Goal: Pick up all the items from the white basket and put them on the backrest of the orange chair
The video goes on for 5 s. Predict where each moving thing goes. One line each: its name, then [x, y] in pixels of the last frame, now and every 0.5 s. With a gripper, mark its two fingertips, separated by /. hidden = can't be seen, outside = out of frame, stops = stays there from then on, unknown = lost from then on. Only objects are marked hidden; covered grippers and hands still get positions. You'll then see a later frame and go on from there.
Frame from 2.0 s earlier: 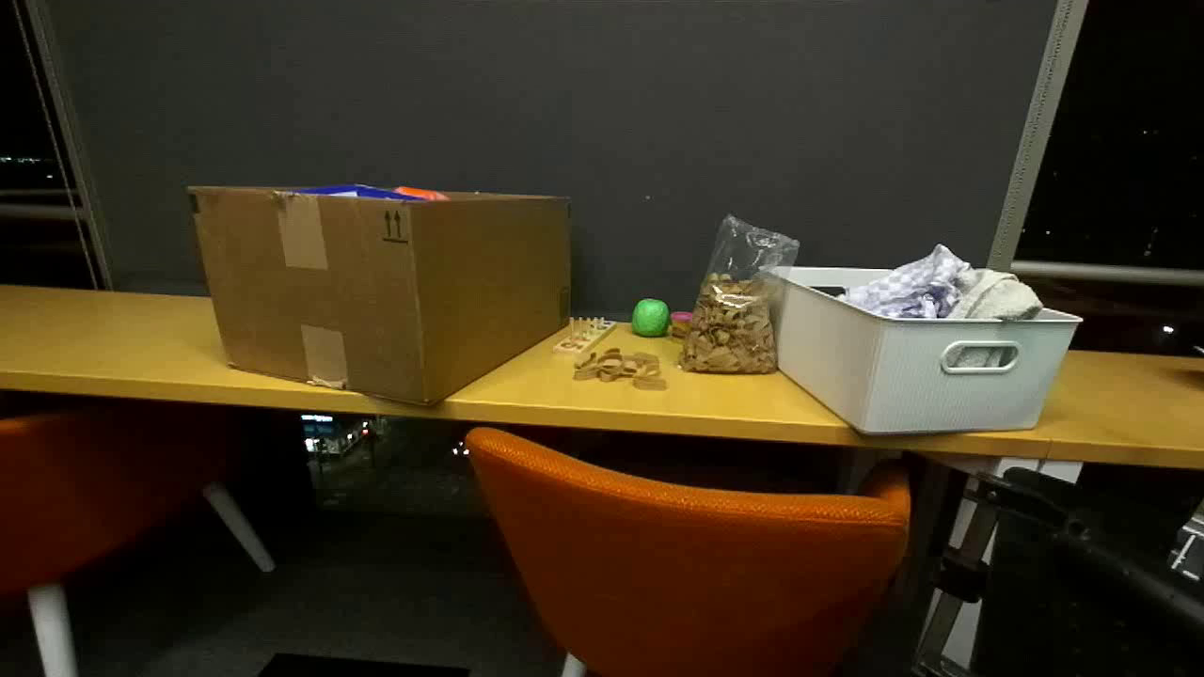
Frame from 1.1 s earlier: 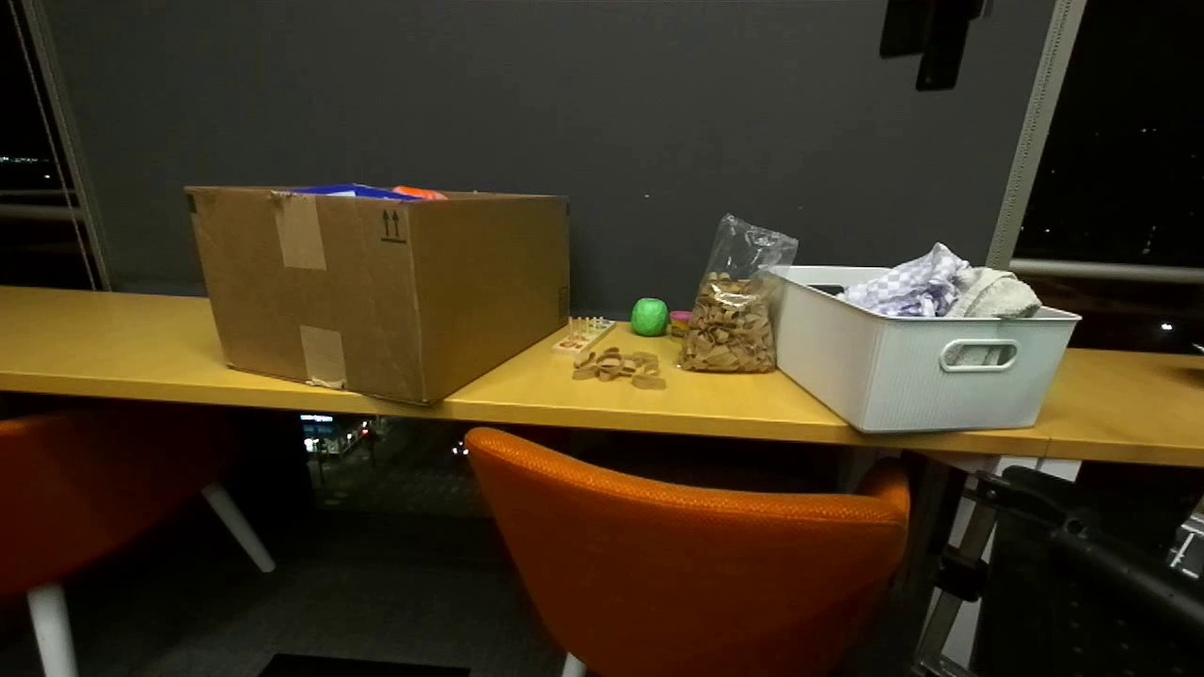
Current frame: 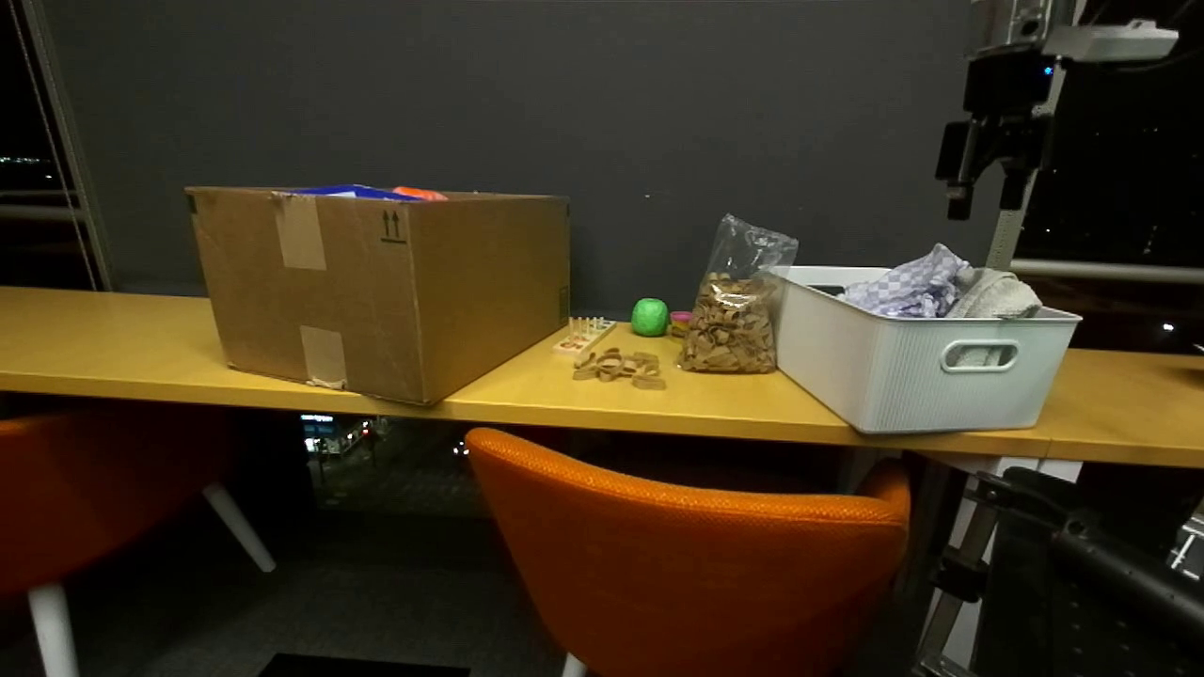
white towel: [990, 316] [990, 316] [990, 318] [990, 305] [947, 244] [834, 157] [784, 224] [756, 358] [706, 481] hidden hidden
lilac checkered garment: [916, 305] [916, 305] [914, 308] [911, 300] [897, 266] [893, 295] [894, 314] stops
gripper: [1009, 210]/[961, 221] [1012, 266]/[958, 278] [977, 293]/[938, 301] [978, 287]/[970, 288] [934, 162]/[930, 163] [843, 25]/[839, 25] [765, 99]/[761, 99] [763, 255]/[760, 257] [690, 317]/[683, 321] [729, 280]/[689, 296] [868, 153]/[812, 163]

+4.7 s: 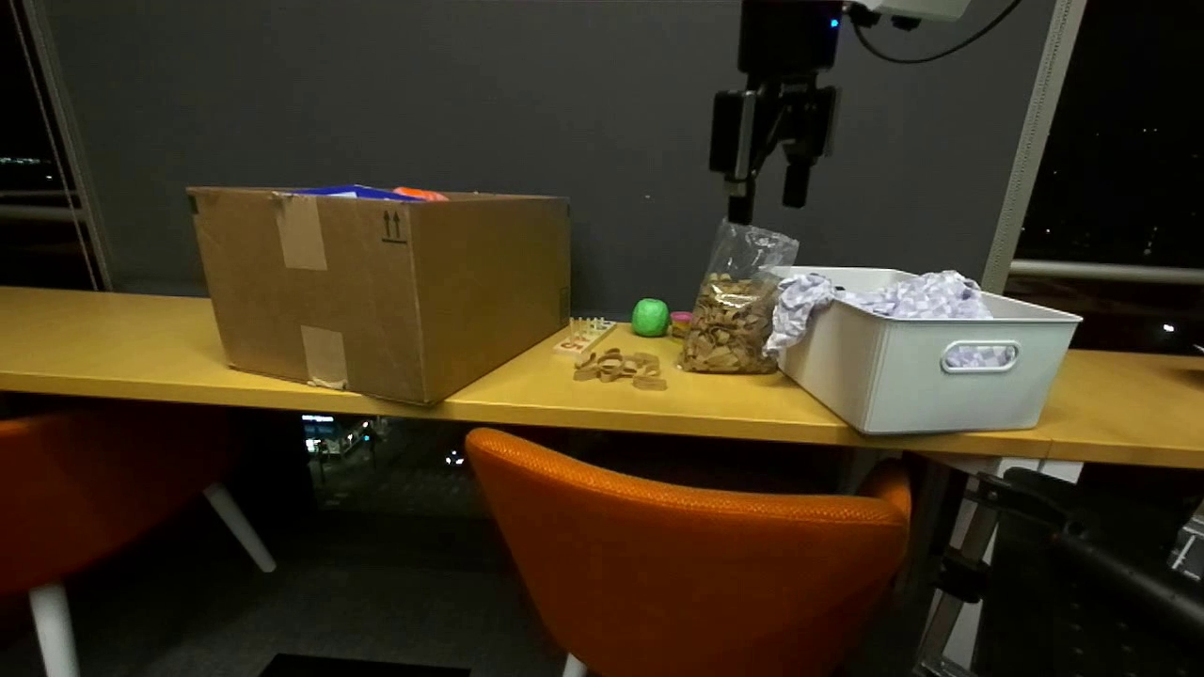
lilac checkered garment: [894, 314] [894, 314] [894, 314] [894, 314] [894, 314] [894, 314] [916, 297] [877, 248] [787, 218] [659, 266] [605, 323]
gripper: [789, 208]/[740, 224] [948, 144]/[887, 152] [1094, 212]/[1023, 223] [1051, 291]/[984, 300] [1004, 325]/[949, 330] [981, 324]/[962, 325] [977, 263]/[974, 264] [904, 143]/[901, 143] [790, 48]/[787, 47] outside [684, 137]/[681, 137]

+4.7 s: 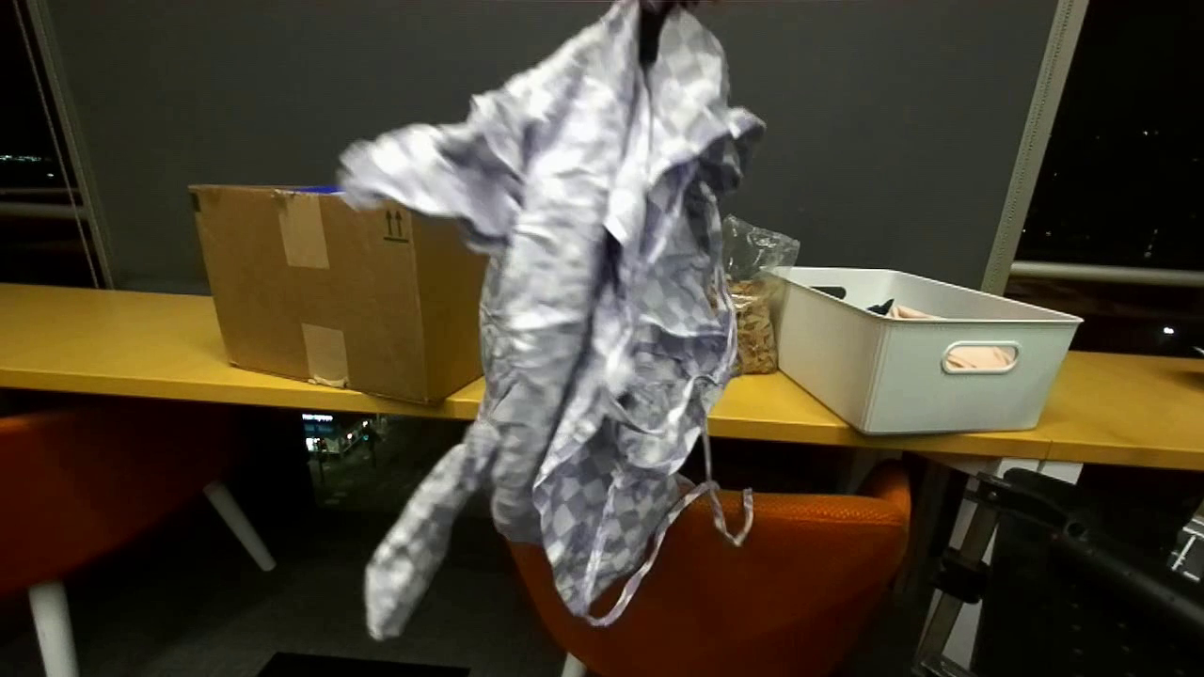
lilac checkered garment: [593, 301] [616, 343] [640, 386] [680, 376] [728, 329] [664, 365] [630, 391] [619, 488] [620, 534] stops
gripper: [648, 55]/[644, 53] [706, 154]/[702, 154] [699, 200]/[695, 202] [752, 194]/[749, 196] [772, 152]/[769, 154] [690, 219]/[687, 220] [635, 271]/[631, 272] [631, 315]/[618, 315] [686, 306]/[629, 304] [832, 178]/[773, 183] [945, 187]/[882, 192]

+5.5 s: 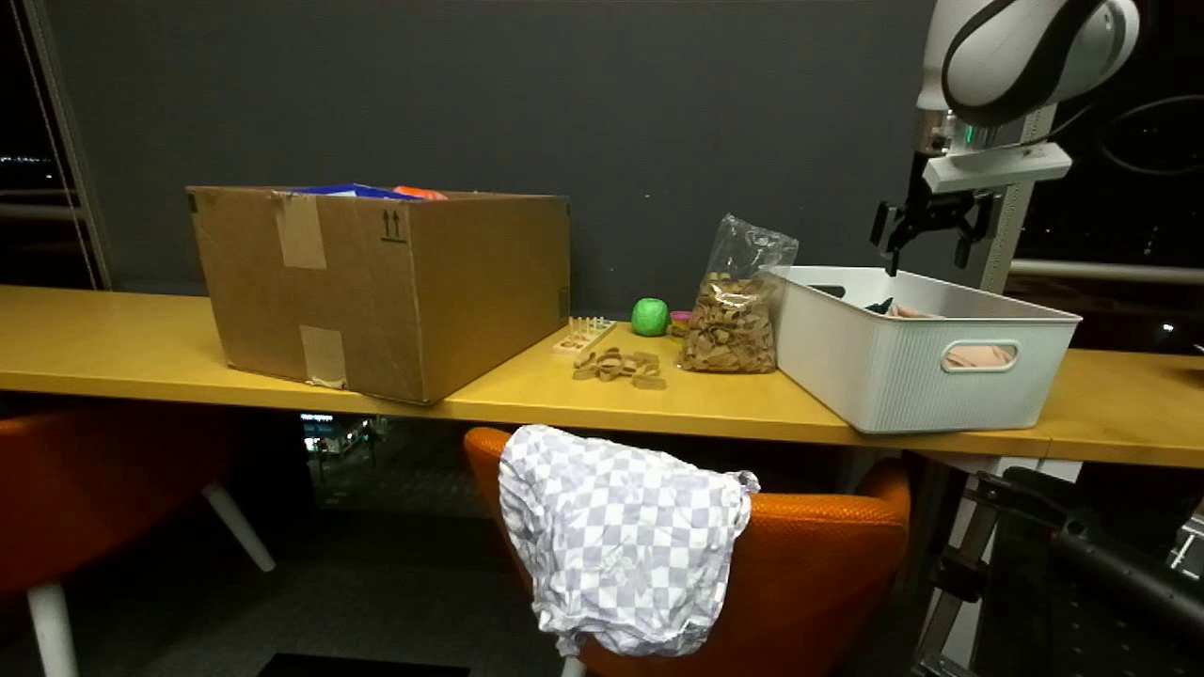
peach garment: [937, 344] [937, 344] [937, 346] [930, 336] [909, 302] [887, 267] [811, 186] [748, 159] [757, 231] [739, 321] [685, 370]
gripper: [956, 266]/[893, 274] [947, 308]/[887, 317] [939, 331]/[889, 336] [915, 338]/[898, 339] [891, 282]/[888, 282] [867, 169]/[864, 169] [810, 56]/[807, 56] outside outside [755, 159]/[752, 160] [674, 244]/[671, 244]

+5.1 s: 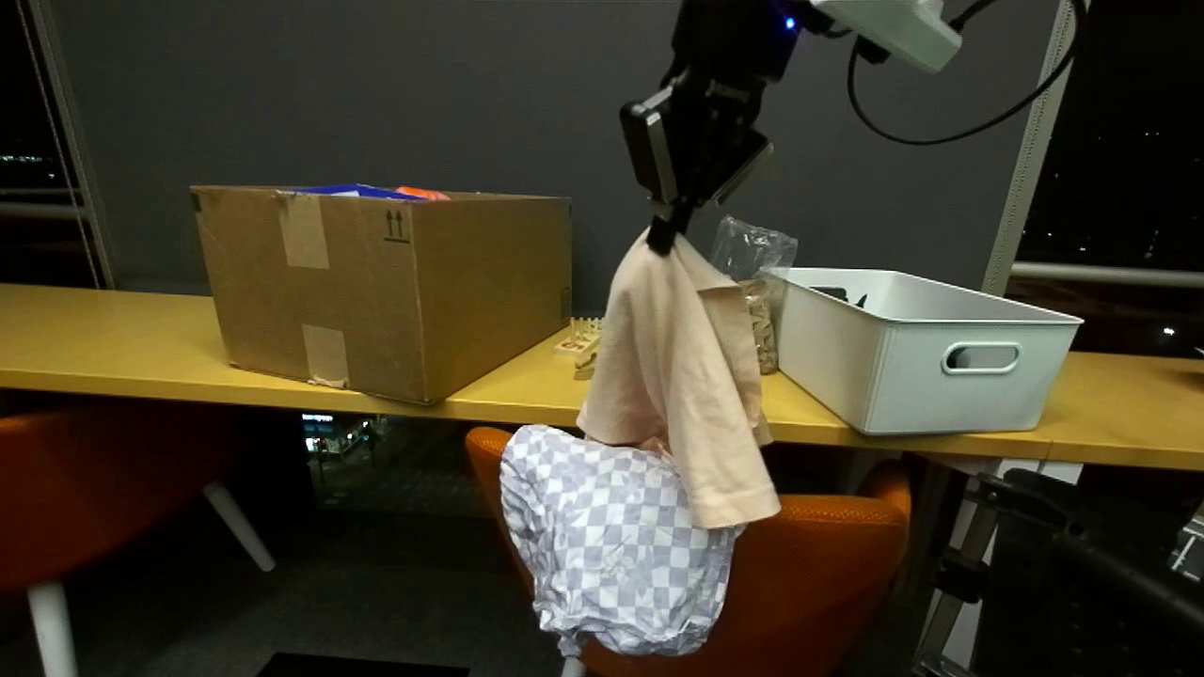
peach garment: [677, 376] [640, 480] [619, 515] stops
navy garment: [899, 354] [899, 354] [899, 354] [899, 354] [899, 354] [899, 354] [899, 354] [899, 354] [899, 354] [899, 351] [901, 326]
gripper: [660, 246]/[656, 246] [638, 277]/[611, 274] [756, 172]/[701, 164] [910, 123]/[855, 116] [950, 192]/[894, 192] [920, 263]/[865, 267] [892, 314]/[841, 319] [859, 334]/[812, 338] [837, 336]/[818, 337] [837, 332]/[834, 332] [874, 272]/[870, 272]

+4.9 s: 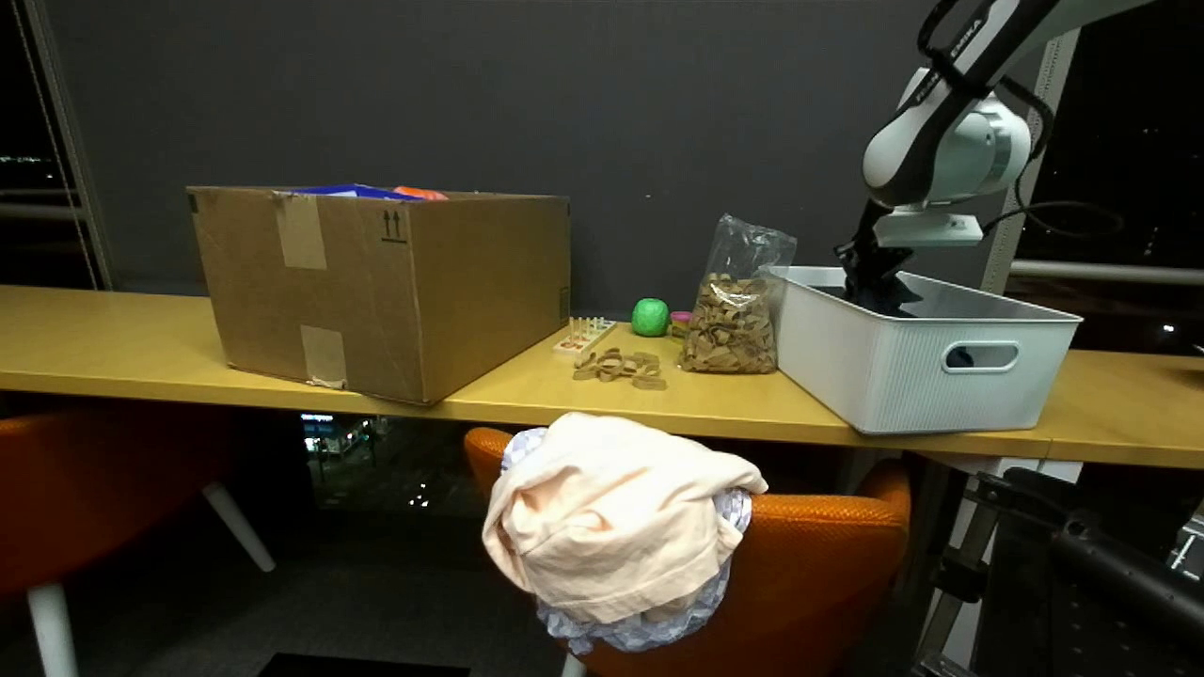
navy garment: [899, 344] [905, 278] [849, 202] [753, 209] [679, 277] [692, 314] [688, 342] [681, 374] [690, 431] [694, 466] [692, 470]
gripper: [859, 294]/[856, 294] [892, 205]/[889, 206] [836, 102]/[833, 102] outside [705, 29]/[701, 27] [737, 137]/[733, 138] [696, 193]/[693, 195] [645, 266]/[641, 267] [641, 372]/[637, 374] [671, 454]/[665, 457] [672, 411]/[631, 428]

